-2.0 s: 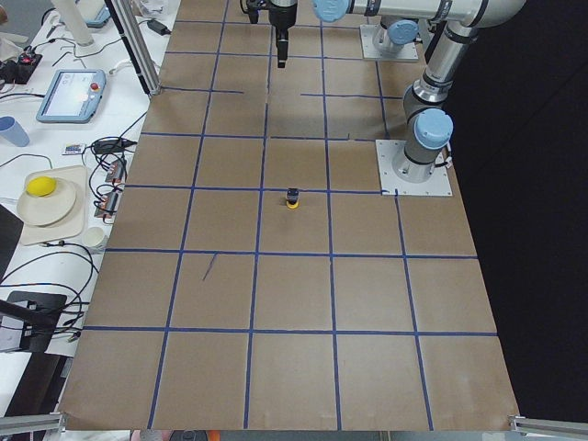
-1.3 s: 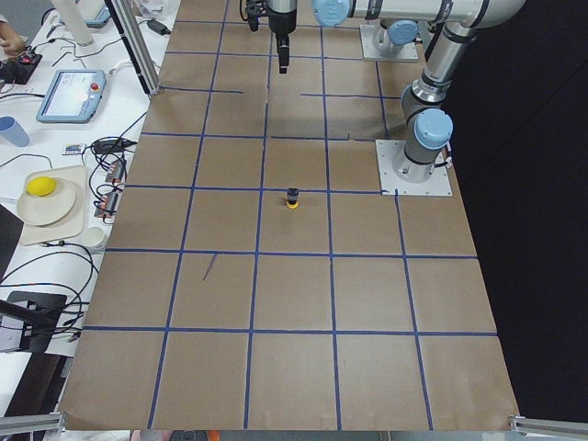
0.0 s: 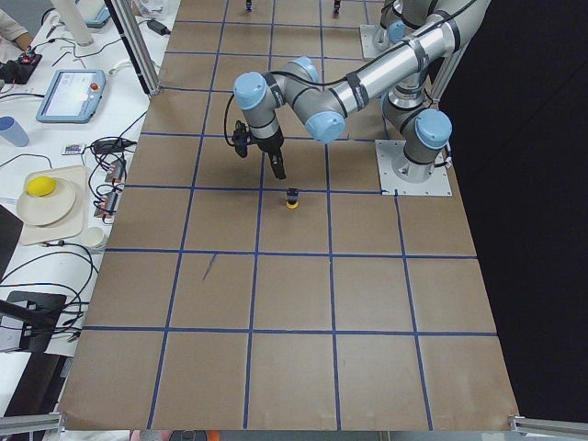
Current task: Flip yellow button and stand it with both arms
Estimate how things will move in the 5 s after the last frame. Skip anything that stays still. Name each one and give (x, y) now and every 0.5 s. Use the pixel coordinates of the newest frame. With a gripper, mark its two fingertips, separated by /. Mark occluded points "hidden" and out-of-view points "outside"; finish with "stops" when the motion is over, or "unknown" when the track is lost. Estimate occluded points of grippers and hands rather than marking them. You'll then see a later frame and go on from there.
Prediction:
gripper: (281, 179)/(281, 174) (285, 191)/(286, 184) (289, 202)/(290, 194) (290, 201)/(291, 194) (290, 197)/(291, 194) (285, 152)/(286, 149) (280, 96)/(281, 92) (279, 47)/(279, 43) (286, 21)/(286, 18) (288, 16)/(288, 12) (288, 14)/(288, 10)

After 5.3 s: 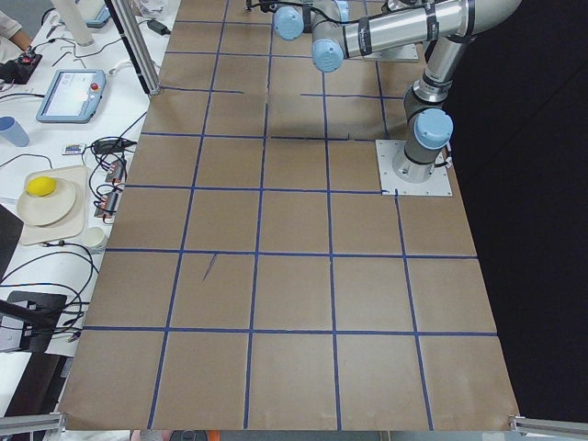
gripper: (288, 13)/(288, 9) (288, 12)/(288, 9) (288, 12)/(288, 8) (288, 11)/(288, 7) (287, 10)/(287, 5) (287, 9)/(287, 4) (287, 10)/(287, 4) (287, 13)/(287, 6) (286, 20)/(286, 14) (284, 27)/(285, 21) (285, 43)/(286, 38)

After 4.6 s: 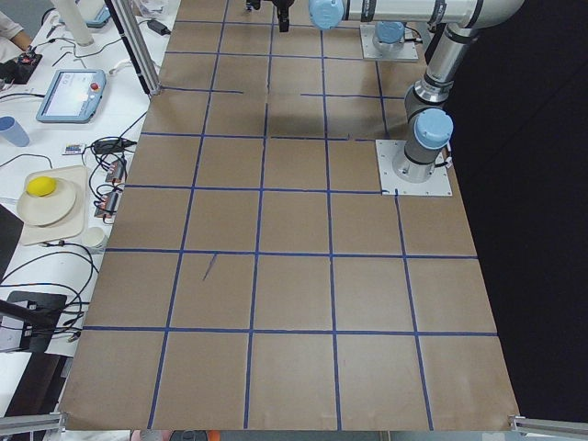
gripper: (284, 32)/(285, 27) (285, 47)/(286, 42) (285, 59)/(286, 53) (281, 62)/(282, 56) (278, 65)/(279, 59) stops

